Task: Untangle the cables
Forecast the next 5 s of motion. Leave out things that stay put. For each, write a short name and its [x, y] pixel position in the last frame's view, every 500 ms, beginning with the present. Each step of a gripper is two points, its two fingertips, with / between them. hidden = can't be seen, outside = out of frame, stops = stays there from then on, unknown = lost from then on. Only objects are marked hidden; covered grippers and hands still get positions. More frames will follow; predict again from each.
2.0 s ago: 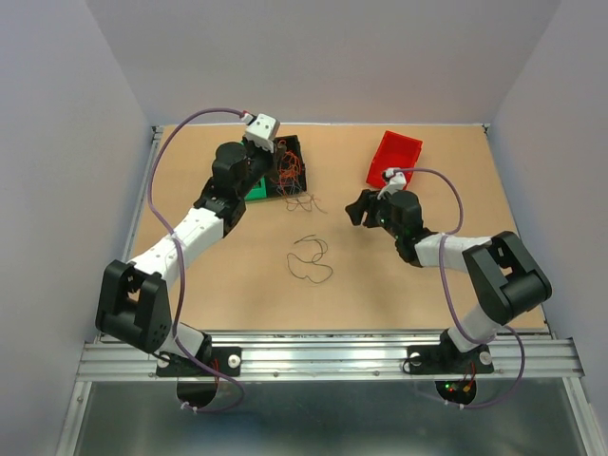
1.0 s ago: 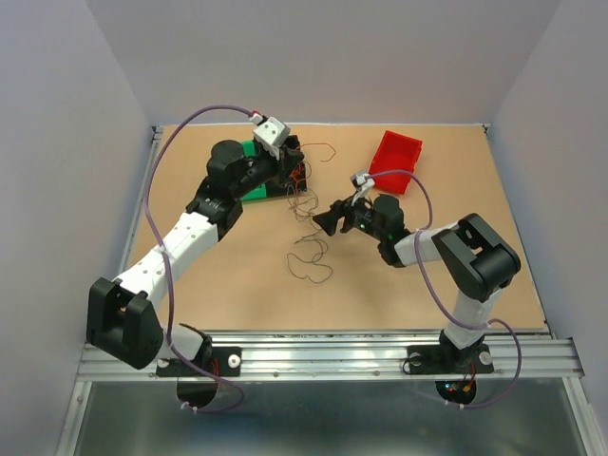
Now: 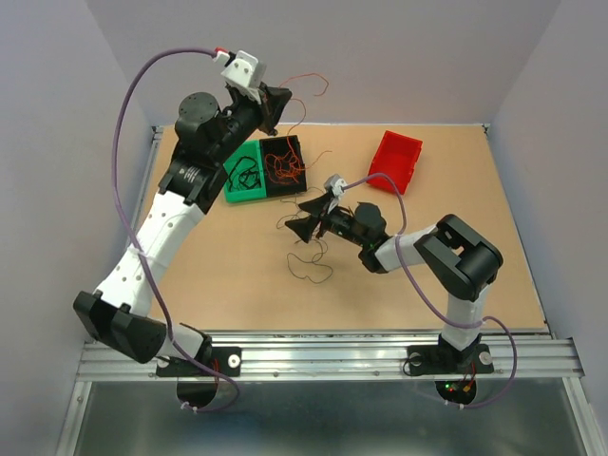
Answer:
orange cable: [299, 116] [276, 105] [282, 138] [284, 161] [283, 167] stops
thin dark cable: [298, 213] [298, 213] [298, 213] [298, 213] [298, 213] [299, 217] [300, 216] [304, 214] [314, 211] [334, 201] [383, 164]
robot's left gripper: [288, 90]/[288, 90] [271, 88]/[271, 88] [273, 121]/[273, 121] [274, 160]/[274, 160] [265, 165]/[285, 172] [274, 146]/[299, 158] [267, 155]/[292, 168] [266, 159]/[291, 172] [287, 175]/[307, 193] [282, 171]/[304, 189] [280, 167]/[302, 185]
robot's right gripper: [285, 220]/[298, 205] [309, 203]/[325, 195] [319, 200]/[335, 195] [320, 199]/[337, 194] [319, 199]/[336, 194] [302, 195]/[320, 190] [297, 220]/[313, 214] [304, 217]/[304, 217] [317, 206]/[317, 206] [346, 191]/[346, 191] [398, 163]/[398, 163]

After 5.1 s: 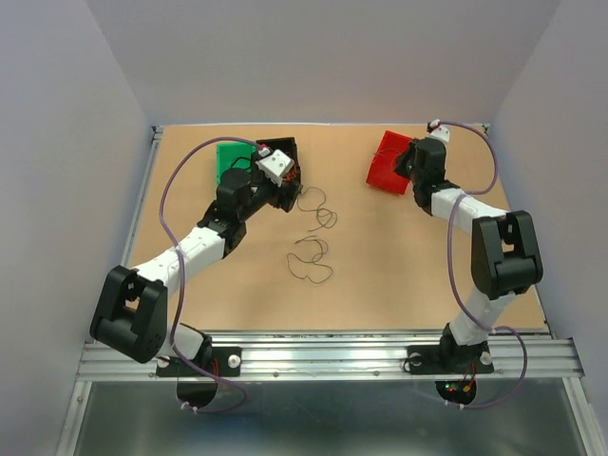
thin dark cable: [389, 160] [394, 165] [393, 179] [393, 181] [393, 181] [393, 181] [394, 170] hidden [399, 167] stops
robot's right gripper: [399, 157]/[399, 157] [402, 156]/[403, 157] [402, 144]/[419, 151] [383, 159]/[404, 163] [380, 192]/[393, 196] [388, 195]/[388, 195] [388, 167]/[388, 167] [388, 172]/[389, 173] [393, 154]/[407, 160] [324, 191]/[347, 185] [310, 204]/[331, 196]

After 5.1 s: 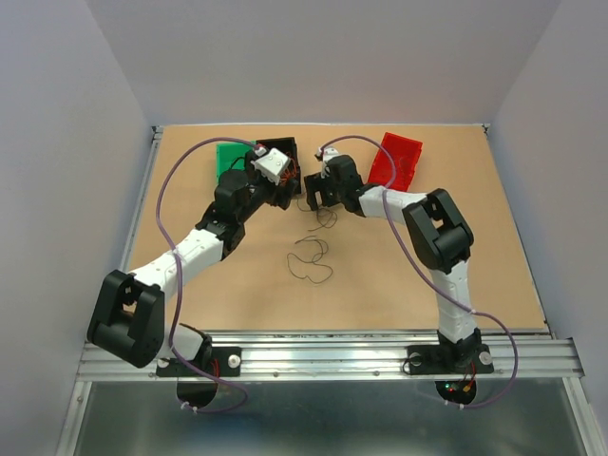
red bin: [395, 164] [395, 164] [395, 164] [395, 164] [395, 164] [395, 164] [395, 164] [396, 165] [396, 165] [391, 170] [380, 182]
thin dark cable: [318, 209] [324, 207] [330, 205] [350, 196] [374, 184] [391, 172] [395, 161] [397, 155] hidden hidden hidden
robot's left gripper: [272, 164]/[296, 181] [250, 154]/[275, 161] [230, 162]/[246, 164] [241, 169]/[244, 169] [242, 167]/[245, 167] [231, 160]/[246, 162] [234, 155]/[259, 161] [247, 149]/[273, 158] [249, 152]/[275, 161] [250, 153]/[276, 163] [263, 158]/[288, 170]
robot's right gripper: [307, 202]/[327, 194] [321, 201]/[321, 201] [337, 187]/[337, 187] [354, 179]/[354, 179] [367, 176]/[367, 176] [411, 151]/[411, 151] [420, 137]/[420, 137] [416, 145]/[416, 145] [403, 169]/[403, 169] [396, 177]/[396, 177] [376, 194]/[376, 194]

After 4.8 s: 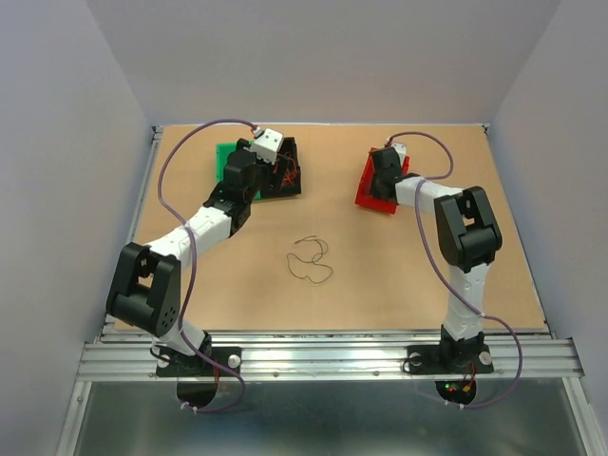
thin dark cable: [310, 259] [310, 259] [310, 259] [310, 259] [310, 259] [310, 259] [322, 246] [355, 200] [374, 183] stops
robot's left gripper: [255, 156]/[281, 167] [266, 159]/[291, 172] [266, 159]/[290, 172] [264, 159]/[288, 171] [264, 159]/[288, 171] [263, 158]/[288, 171] [265, 159]/[289, 172] stops
robot's right gripper: [380, 191]/[380, 191] [382, 182]/[386, 183] [344, 200]/[370, 196] [297, 259]/[314, 234] [300, 279]/[315, 254] [306, 270]/[311, 263] [313, 249]/[313, 249] [352, 187]/[352, 187] [370, 162]/[370, 162] [377, 163]/[377, 163] [374, 171]/[374, 171]

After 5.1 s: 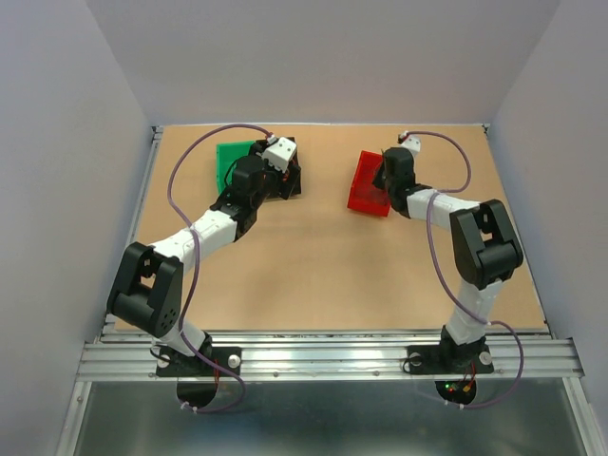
robot's left gripper: [267, 161]/[292, 175] [268, 161]/[292, 175] [268, 161]/[292, 175] [268, 161]/[292, 175] [268, 161]/[292, 175] [268, 161]/[292, 175] [266, 164]/[291, 177] [263, 164]/[286, 175] [268, 163]/[285, 172] [268, 167]/[277, 171] [277, 173]/[282, 175]
robot's right gripper: [379, 173]/[379, 173] [379, 170]/[379, 170] [377, 175]/[377, 175] [373, 179]/[373, 179] [377, 180]/[378, 180] [381, 162]/[392, 165] [382, 171]/[407, 177] [386, 165]/[411, 172] stops

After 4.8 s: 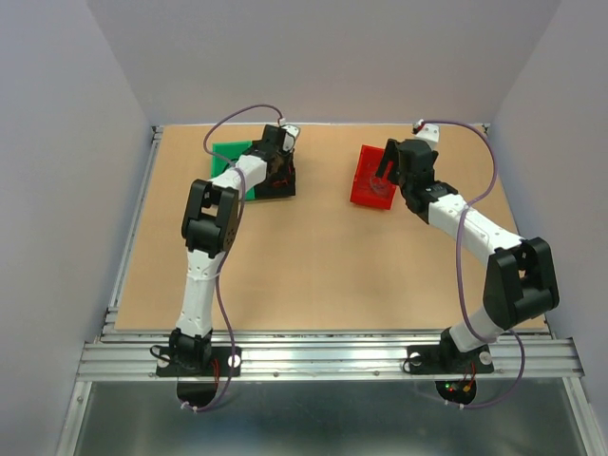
robot's left gripper: [275, 172]/[282, 175] [270, 178]/[280, 182] [268, 150]/[285, 157] [257, 140]/[275, 147] [258, 149]/[263, 151] [257, 148]/[265, 151] [257, 150]/[263, 153] [259, 150]/[260, 150] [259, 151]/[259, 151] [273, 163]/[273, 163] [267, 175]/[268, 176]

